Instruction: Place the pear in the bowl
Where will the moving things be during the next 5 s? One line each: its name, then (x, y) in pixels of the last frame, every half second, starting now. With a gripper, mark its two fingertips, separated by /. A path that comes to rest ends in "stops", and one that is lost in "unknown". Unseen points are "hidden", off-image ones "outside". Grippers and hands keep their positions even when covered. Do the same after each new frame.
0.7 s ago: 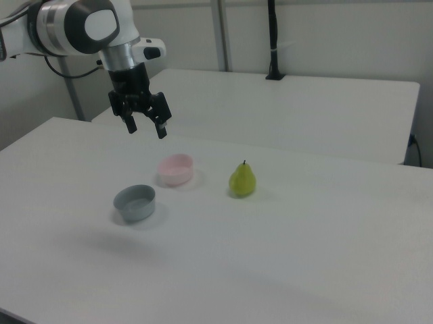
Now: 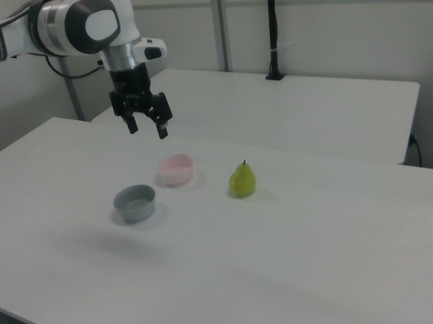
green pear: (242, 180) (242, 180) (242, 180) (242, 180) (242, 180) (242, 180) (242, 180) (242, 180) (231, 167) (219, 153) (206, 141)
gripper: (164, 137)/(137, 132) (185, 140)/(156, 135) (219, 159)/(190, 154) (237, 168)/(210, 162) (250, 178)/(224, 172) (258, 175)/(233, 170) (258, 180)/(233, 174) (253, 178)/(234, 175) (255, 165)/(236, 162) (250, 152)/(230, 149) (215, 141)/(197, 136)

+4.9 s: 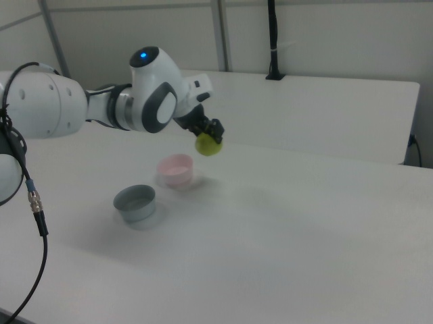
green pear: (208, 140) (185, 142) (172, 145) (173, 150) (174, 155) (174, 162) stops
gripper: (221, 141)/(203, 136) (186, 137)/(169, 132) (183, 151)/(166, 147) (183, 154)/(167, 150) (184, 154)/(168, 150) (184, 157)/(167, 153) (183, 157)/(161, 151) (183, 152)/(161, 146) (175, 138)/(153, 133) (164, 137)/(138, 133) (159, 133)/(129, 130)

